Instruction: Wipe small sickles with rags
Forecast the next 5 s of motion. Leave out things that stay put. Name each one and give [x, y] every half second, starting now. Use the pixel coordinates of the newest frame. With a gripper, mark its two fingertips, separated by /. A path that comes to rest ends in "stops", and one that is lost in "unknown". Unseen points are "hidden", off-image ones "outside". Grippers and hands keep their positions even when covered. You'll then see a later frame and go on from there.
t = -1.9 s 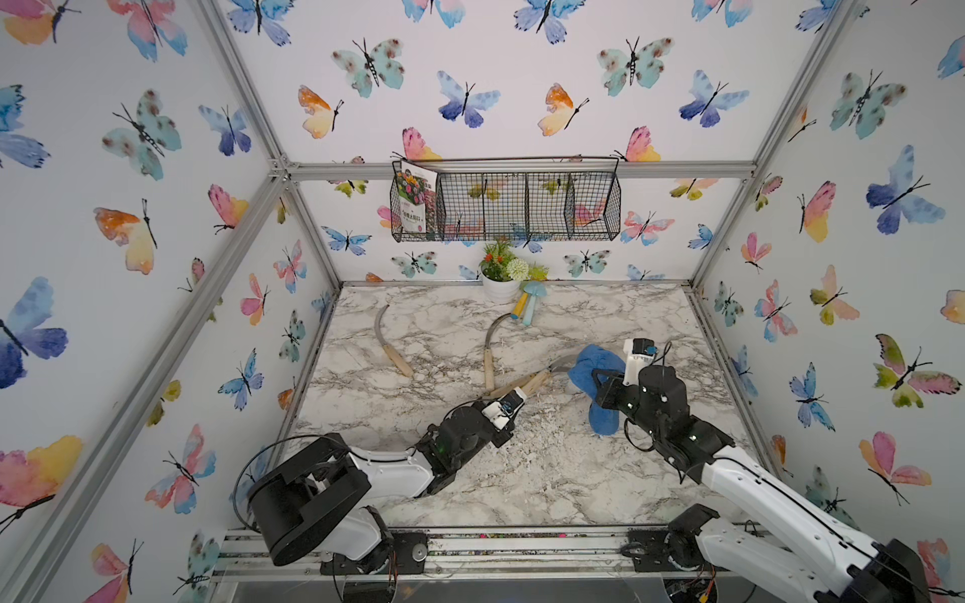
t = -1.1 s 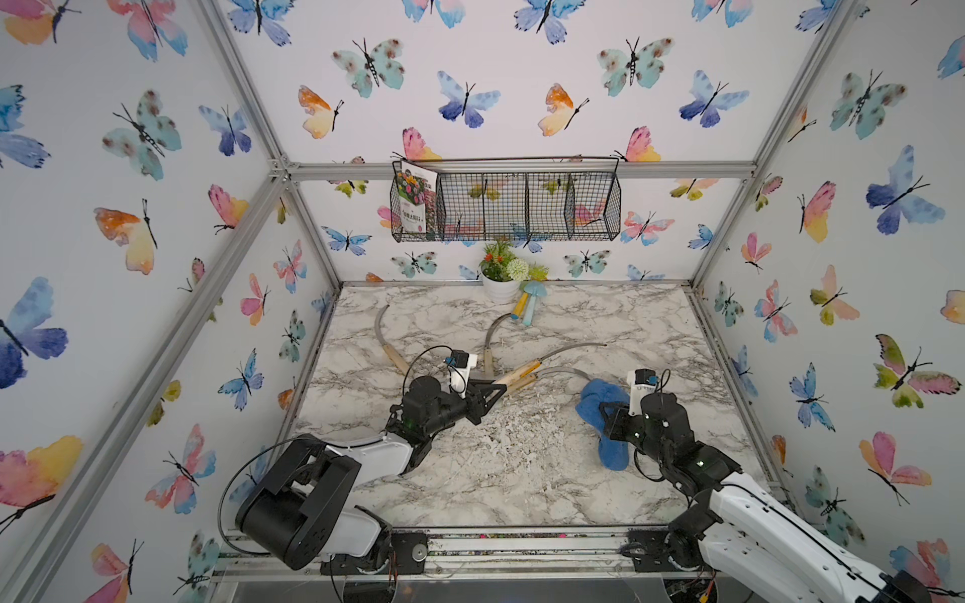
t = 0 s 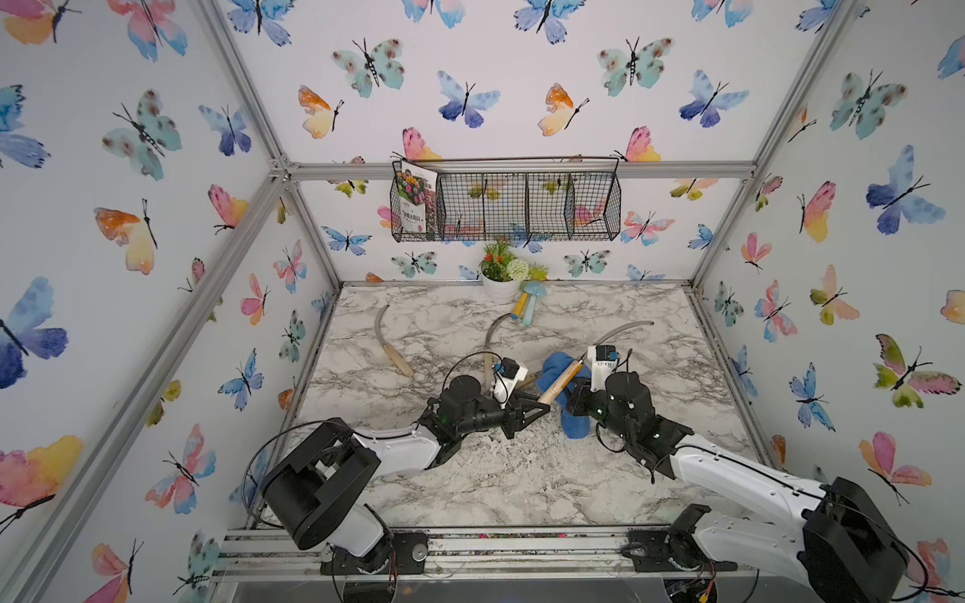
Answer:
blue rag: [567, 393] [564, 395] [562, 399] [534, 432] [523, 437] [526, 437] [529, 437] [523, 431] [547, 421] [548, 419] [571, 396]
sickle with yellow-labelled wooden handle: [581, 360] [570, 359] [552, 356] [537, 353] [535, 353] [542, 355] [543, 356] [542, 354] [550, 360] [565, 369] [564, 365]
robot's left gripper: [544, 403]/[548, 408] [551, 409]/[555, 414] [529, 405]/[533, 409] [513, 405]/[517, 411] [513, 403]/[517, 409] [519, 404]/[523, 410] [520, 403]/[524, 409] [521, 404]/[524, 410] [523, 409]/[527, 416] [536, 416]/[540, 423] [533, 410]/[538, 416]
robot's right gripper: [560, 379]/[562, 379] [555, 381]/[558, 381] [556, 387]/[558, 387] [522, 422]/[523, 422] [510, 425]/[511, 424] [511, 424]/[512, 423] [513, 421]/[514, 420] [515, 420]/[516, 419] [531, 417]/[532, 416] [543, 406]/[544, 406] [561, 388]/[562, 388]

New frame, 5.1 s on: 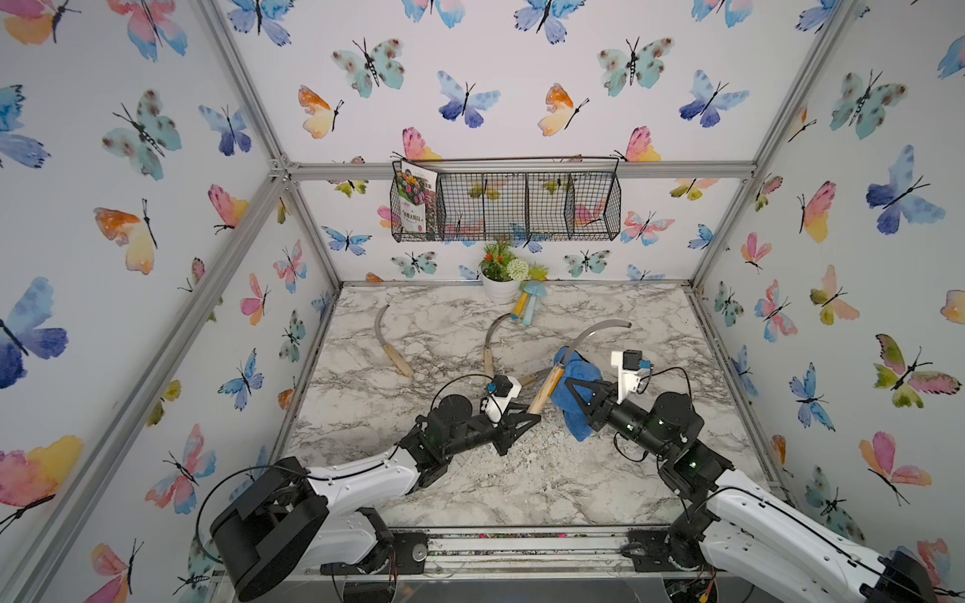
blue rag: [577, 390] [555, 432] [564, 420] [573, 401] [559, 425] [574, 395] [551, 431] [565, 398] [588, 375] [589, 385] [592, 383]
sickle with yellow-labelled wooden handle: [562, 363] [564, 366] [562, 363] [563, 364] [564, 366] [563, 364] [564, 366] [563, 364] [563, 364] [579, 368] [587, 377]
robot's left gripper: [533, 410]/[538, 417] [532, 411]/[537, 417] [532, 410]/[537, 417] [532, 411]/[537, 417] [531, 411]/[537, 417] [531, 410]/[536, 416] [531, 411]/[536, 417] [531, 409]/[536, 416] [528, 406]/[534, 413] [539, 408]/[544, 414] [551, 420]/[555, 426]
robot's right gripper: [566, 381]/[567, 380] [545, 414]/[546, 413] [554, 399]/[555, 399] [566, 380]/[567, 379] [547, 413]/[548, 413] [568, 373]/[569, 372] [539, 417]/[541, 416] [563, 366]/[564, 366] [582, 362]/[583, 362] [585, 377]/[586, 377] [588, 373]/[589, 372]

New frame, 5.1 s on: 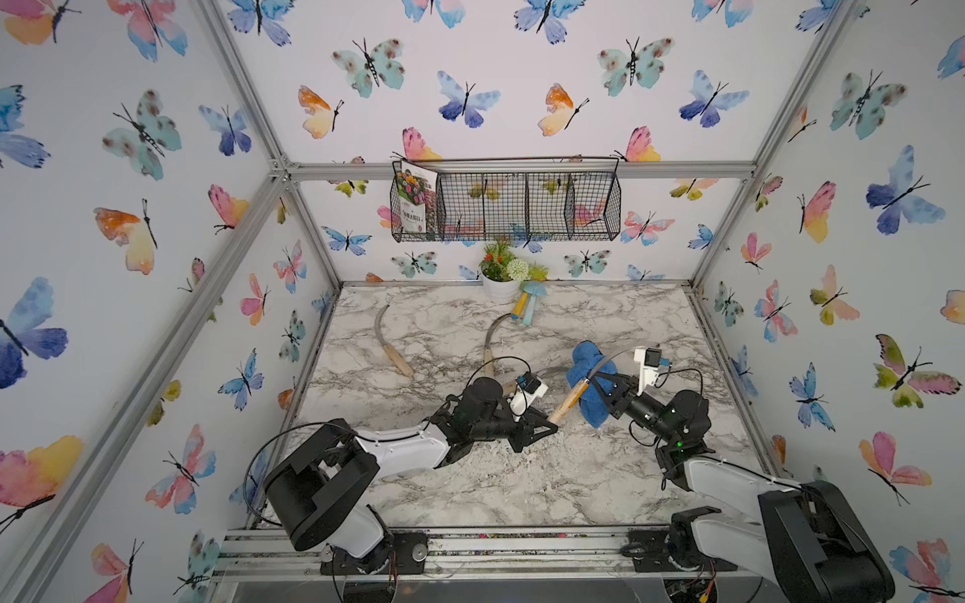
blue rag: [593, 381] [610, 358] [599, 372] [606, 365] [622, 351] [605, 362] [591, 369] [590, 367] [592, 362] [614, 341] [633, 318]
sickle with yellow-labelled wooden handle: [588, 378] [582, 373] [577, 370] [576, 368] [576, 368] [573, 367] [571, 365] stops
robot's right gripper: [589, 373]/[590, 372] [613, 340]/[613, 339] [597, 363]/[597, 362] [601, 357]/[601, 357] [633, 338]/[632, 338] [590, 358]/[590, 358] [609, 333]/[609, 333] [601, 341]/[601, 340] [587, 353]/[588, 353] [617, 325]/[618, 325] [633, 306]/[633, 305]

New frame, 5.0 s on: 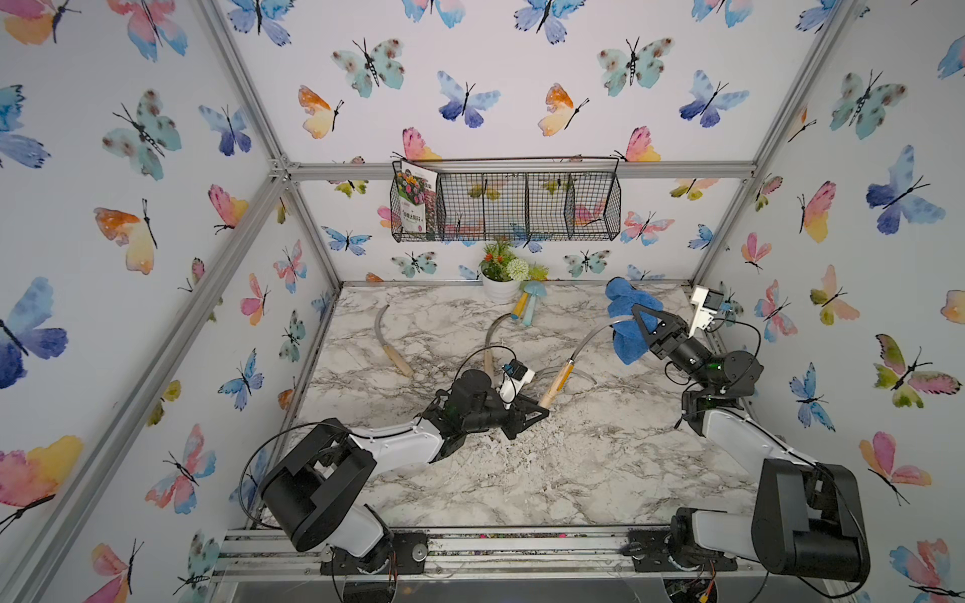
blue rag: [633, 318] [595, 349] [580, 360] [603, 365] [635, 375] [635, 386] stops
sickle with yellow-labelled wooden handle: [573, 359] [570, 359] [535, 348] [477, 336] [428, 329] [431, 335] stops
robot's left gripper: [542, 407]/[546, 412] [541, 409]/[545, 414] [523, 410]/[529, 414] [462, 391]/[470, 390] [435, 377]/[442, 374] [434, 375]/[441, 372] [427, 373]/[448, 366] [428, 358]/[467, 348] [463, 381]/[499, 380] [479, 385]/[502, 384] [467, 385]/[487, 383]
robot's right gripper: [633, 306]/[633, 305] [598, 338]/[598, 338] [573, 354]/[573, 354] [592, 348]/[593, 348] [626, 365]/[628, 365] stops

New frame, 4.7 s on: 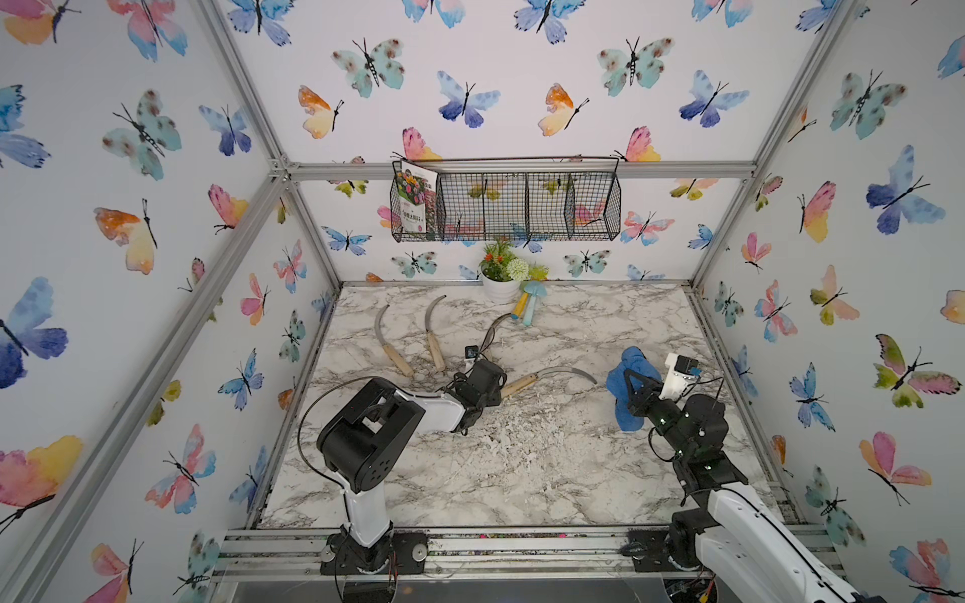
blue rag: [633, 386] [632, 387] [632, 387] [633, 387] [635, 392] [662, 402] [653, 407] [641, 410] [608, 417] [587, 420] [583, 417]
dark-bladed sickle with pale wooden handle: [487, 351] [486, 351] [486, 351] [488, 351] [483, 351] [526, 370] [560, 389] [579, 397] [575, 405] [570, 410] [569, 410]
robot's left gripper: [472, 385]/[493, 383] [470, 385]/[488, 384] [473, 387]/[488, 387] [478, 383]/[486, 383] [471, 376]/[480, 377] [499, 381]/[507, 386] [545, 403]/[551, 411] [551, 408]/[556, 417] [545, 411]/[550, 419] [541, 412]/[546, 421] [539, 415]/[543, 423]
robot's right gripper: [626, 371]/[628, 371] [625, 371]/[627, 371] [625, 372]/[626, 372] [626, 372]/[628, 372] [626, 375]/[628, 375] [655, 384]/[657, 385] [645, 386]/[647, 387] [631, 388]/[633, 389] [607, 390]/[610, 391] [573, 398]/[575, 398] [535, 407]/[538, 407]

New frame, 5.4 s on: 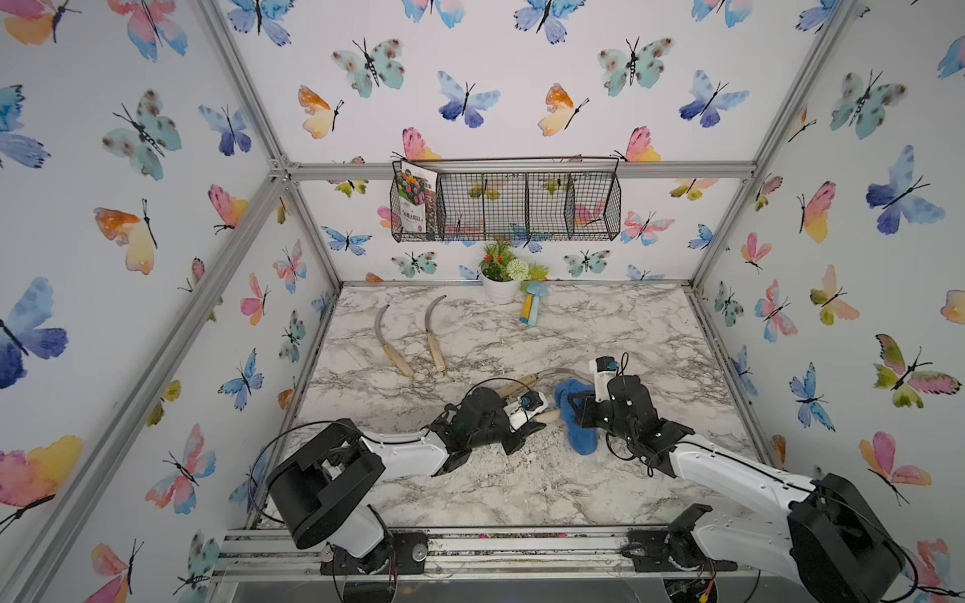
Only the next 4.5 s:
blue rag: [579, 415] [565, 419] [574, 416] [573, 416] [570, 417] [564, 417] [577, 414] [603, 408] [625, 406] [636, 414]
robot's right gripper: [568, 398]/[570, 398] [544, 406]/[546, 406] [557, 401]/[559, 401] [554, 400]/[556, 399] [541, 404]/[543, 404] [563, 398]/[565, 398] [534, 404]/[536, 403] [586, 395]/[588, 395] [635, 384]/[637, 385] [633, 392]/[636, 393]

